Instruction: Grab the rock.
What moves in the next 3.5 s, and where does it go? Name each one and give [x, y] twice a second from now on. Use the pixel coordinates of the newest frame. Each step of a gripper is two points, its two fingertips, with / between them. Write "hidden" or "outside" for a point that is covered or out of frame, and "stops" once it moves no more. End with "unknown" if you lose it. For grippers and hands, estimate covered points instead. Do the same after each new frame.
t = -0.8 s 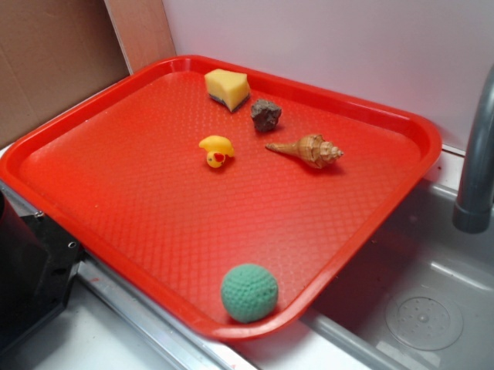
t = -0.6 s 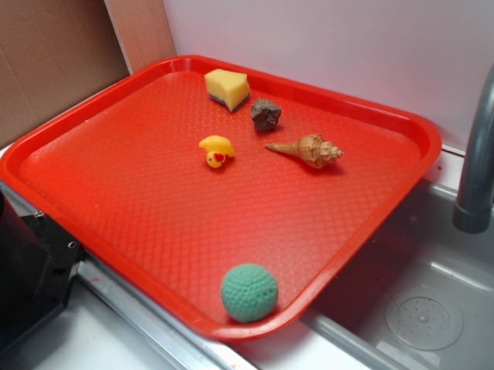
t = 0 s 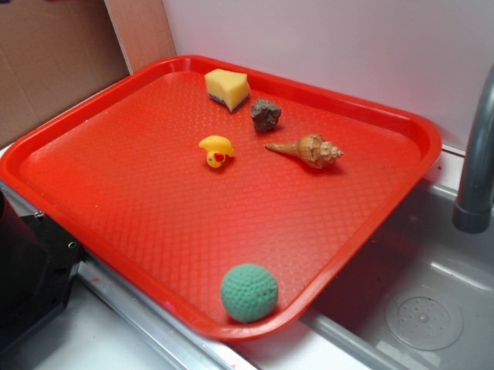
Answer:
dark brown rock: [266, 115] [266, 115] [266, 115] [266, 115] [267, 115] [244, 86] [201, 58] [141, 35]
robot's right gripper: outside [112, 23]/outside [200, 66]/[258, 43] [241, 100]/[296, 84] [255, 124]/[302, 114] [257, 120]/[294, 115] [201, 51]/[238, 47] [140, 51]/[175, 48]

